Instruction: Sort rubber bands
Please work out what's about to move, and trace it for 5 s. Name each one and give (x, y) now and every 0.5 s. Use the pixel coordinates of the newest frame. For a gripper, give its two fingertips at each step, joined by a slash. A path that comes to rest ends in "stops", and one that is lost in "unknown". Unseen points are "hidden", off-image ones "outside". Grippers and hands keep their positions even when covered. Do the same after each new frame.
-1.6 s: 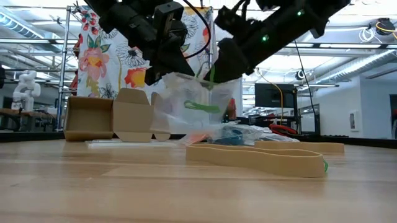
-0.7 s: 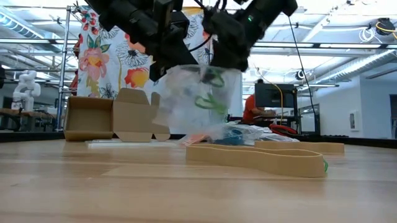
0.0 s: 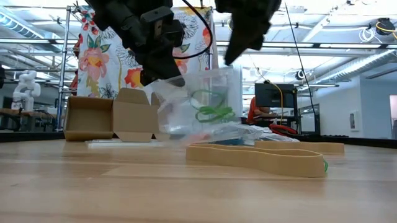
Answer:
clear zip bag with green bands: (195, 105) (196, 104) (198, 102) (199, 101) (201, 99) (197, 100) (191, 100) (193, 106) (196, 104) (199, 102) (200, 103)
green rubber band: (215, 114) (215, 114) (216, 114) (218, 114) (220, 113) (211, 116) (199, 120) (206, 129) (212, 128) stops
green rubber band: (207, 102) (207, 102) (206, 102) (208, 101) (209, 101) (204, 106) (197, 112) (199, 123) (203, 124) stops
green rubber band: (323, 165) (323, 165) (313, 155) (266, 107) (219, 58) (202, 61) (193, 78) (189, 107) (197, 118) stops
robot's left gripper: (183, 85)/(183, 85) (179, 82)/(179, 82) (179, 82)/(179, 81) (179, 81)/(179, 80) (186, 77)/(186, 77) (188, 75)/(188, 75) (195, 68)/(195, 68) (186, 79)/(186, 78) (184, 79)/(184, 79) (187, 77)/(187, 77) (193, 70)/(193, 69)
robot's right gripper: (224, 61)/(225, 65) (289, 96)/(282, 98) (321, 154)/(302, 151) (322, 136)/(322, 136) (230, 44)/(230, 44) (205, 72)/(205, 72) (205, 82)/(205, 82) (202, 70)/(202, 71) (211, 61)/(211, 63) (209, 58)/(209, 61) (199, 81)/(199, 81)

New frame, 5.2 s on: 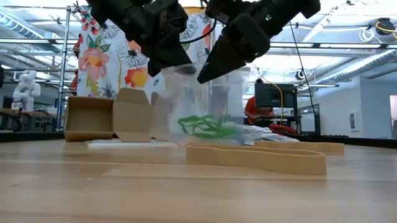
clear zip bag with green bands: (201, 104) (200, 94) (199, 84) (197, 82) (195, 84) (194, 86) (192, 87) (189, 90) (188, 91) (189, 88) (190, 87)
green rubber band: (212, 130) (211, 119) (210, 108) (208, 106) (205, 109) (200, 113) (191, 116) (183, 117) (184, 117) (190, 115) (193, 114)
green rubber band: (202, 126) (200, 115) (198, 104) (196, 101) (193, 104) (190, 107) (183, 109) (176, 110) (177, 110) (182, 109) (184, 107)
green rubber band: (196, 123) (195, 112) (193, 101) (191, 98) (189, 101) (186, 104) (180, 106) (173, 106) (174, 106) (179, 105) (181, 103)
robot's left gripper: (193, 74)/(194, 72) (190, 50)/(191, 45) (172, 57)/(172, 53) (175, 51)/(175, 47) (174, 51)/(174, 51) (173, 54)/(173, 54) (173, 54)/(173, 54) (174, 53)/(174, 53) stops
robot's right gripper: (198, 80)/(198, 80) (216, 70)/(216, 70) (208, 55)/(208, 55) (203, 49)/(203, 49) (196, 41)/(196, 42) (172, 35)/(175, 39) (167, 27)/(169, 32) (169, 33)/(170, 35) (171, 38)/(172, 42) stops

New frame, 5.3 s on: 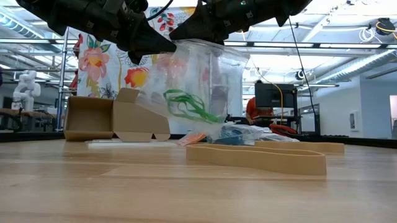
clear zip bag with green bands: (191, 87) (189, 88) (172, 94) (166, 87) (166, 88) (166, 90) (180, 101) (208, 116) (223, 124) (226, 132) (225, 134)
green rubber band: (196, 110) (193, 111) (162, 116) (169, 110) (167, 113) (166, 116) (183, 124) (212, 136) (227, 133) (227, 137) (225, 140)
green rubber band: (186, 104) (183, 105) (156, 107) (164, 104) (163, 107) (161, 111) (177, 119) (205, 134) (221, 131) (222, 136) (220, 139)
green rubber band: (182, 100) (179, 101) (154, 102) (161, 101) (160, 104) (158, 107) (173, 116) (201, 133) (216, 129) (218, 135) (216, 139)
open cardboard box: (116, 117) (116, 117) (116, 117) (116, 117) (116, 117) (116, 117) (116, 117) (116, 117) (116, 117) (118, 117) (126, 115)
robot's left gripper: (176, 49)/(176, 49) (176, 50)/(176, 50) (175, 52)/(175, 52) (174, 42)/(174, 42) (171, 37)/(171, 37) (166, 49)/(166, 49) (167, 48)/(166, 47) (166, 55)/(167, 49) (137, 106)/(139, 103) (113, 139)/(118, 139) (125, 144)/(125, 143)
robot's right gripper: (170, 37)/(171, 40) (172, 41)/(172, 41) (177, 52)/(177, 53) (194, 74)/(194, 74) (202, 80)/(202, 81) (185, 65)/(188, 72) (185, 68)/(186, 68) (212, 100)/(212, 100) (229, 115)/(232, 115) (231, 110)/(237, 111) (224, 74)/(229, 79)

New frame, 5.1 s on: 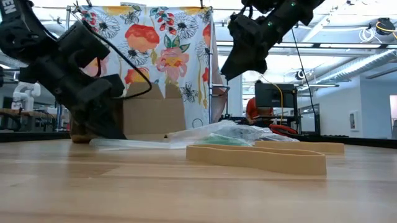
clear zip bag with green bands: (225, 134) (226, 136) (226, 137) (226, 137) (226, 137) (227, 137) (234, 137) (244, 137) stops
green rubber band: (225, 141) (225, 142) (226, 142) (226, 142) (226, 142) (227, 142) (234, 143) (244, 143) stops
green rubber band: (220, 140) (221, 141) (221, 142) (221, 142) (222, 142) (223, 142) (229, 142) (239, 142) stops
green rubber band: (216, 139) (217, 141) (218, 141) (218, 141) (218, 141) (219, 141) (226, 141) (236, 142) stops
open cardboard box: (127, 115) (133, 119) (132, 128) stops
empty clear zip bag: (140, 143) (137, 137) (132, 139) (131, 139) (130, 139) (130, 139) (130, 139) (130, 138) (132, 131) (134, 115) (135, 99)
robot's left gripper: (125, 143)/(125, 143) (128, 130)/(128, 130) (126, 133)/(126, 132) (126, 133)/(126, 132) (126, 133)/(126, 132) (126, 133)/(126, 132) (126, 133)/(126, 132) (127, 131)/(127, 130) (135, 122)/(135, 121) (121, 115)/(121, 115) (137, 74)/(137, 74)
robot's right gripper: (222, 73)/(226, 79) (178, 99)/(183, 103) (167, 114)/(172, 115) (170, 116)/(174, 117) (174, 124)/(179, 125) (172, 124)/(177, 125) (185, 134)/(190, 133) (215, 112)/(218, 108) (186, 92)/(193, 96) (163, 102)/(167, 106) (171, 109)/(174, 113)

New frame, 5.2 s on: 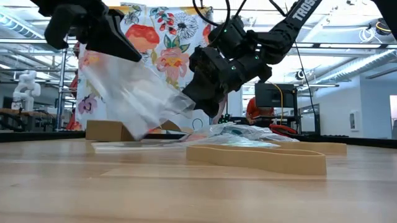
empty clear zip bag: (135, 93) (119, 118) (94, 147) (105, 145) (120, 139) (136, 124) (136, 110) (133, 108) (124, 105) (126, 104) (136, 104)
robot's left gripper: (139, 60)/(139, 60) (124, 91)/(124, 91) (96, 145)/(96, 145) (97, 149)/(97, 149) (118, 130)/(119, 130) (148, 71)/(149, 67) (156, 65)/(156, 60) (159, 68)/(159, 63) stops
robot's right gripper: (172, 103)/(173, 110) (175, 100)/(175, 109) (167, 117)/(170, 124) (154, 149)/(156, 149) (166, 131)/(166, 131) (174, 100)/(174, 100) (167, 74)/(167, 74) (163, 69)/(163, 69) (160, 66)/(160, 66) (161, 67)/(161, 67) (176, 73)/(176, 73)

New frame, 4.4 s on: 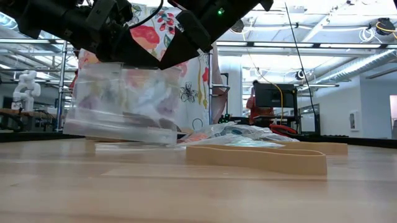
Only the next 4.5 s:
empty clear zip bag: (124, 103) (131, 105) (156, 100) (172, 95) (172, 90) (165, 90) (158, 93) (161, 96) (166, 99) (162, 101)
robot's left gripper: (159, 66)/(159, 64) (158, 67)/(159, 65) (158, 67)/(159, 65) (159, 66)/(159, 64) (159, 46)/(159, 43) (160, 29)/(160, 19) (160, 51)/(161, 41) (164, 73)/(166, 64) (157, 83)/(160, 73) (159, 78)/(160, 76)
robot's right gripper: (160, 66)/(160, 66) (171, 72)/(171, 72) (200, 84)/(200, 84) (213, 87)/(213, 87) (210, 66)/(210, 66) (207, 65)/(207, 65) (193, 76)/(193, 76) (189, 69)/(189, 69) (186, 64)/(186, 64) (179, 63)/(179, 63)

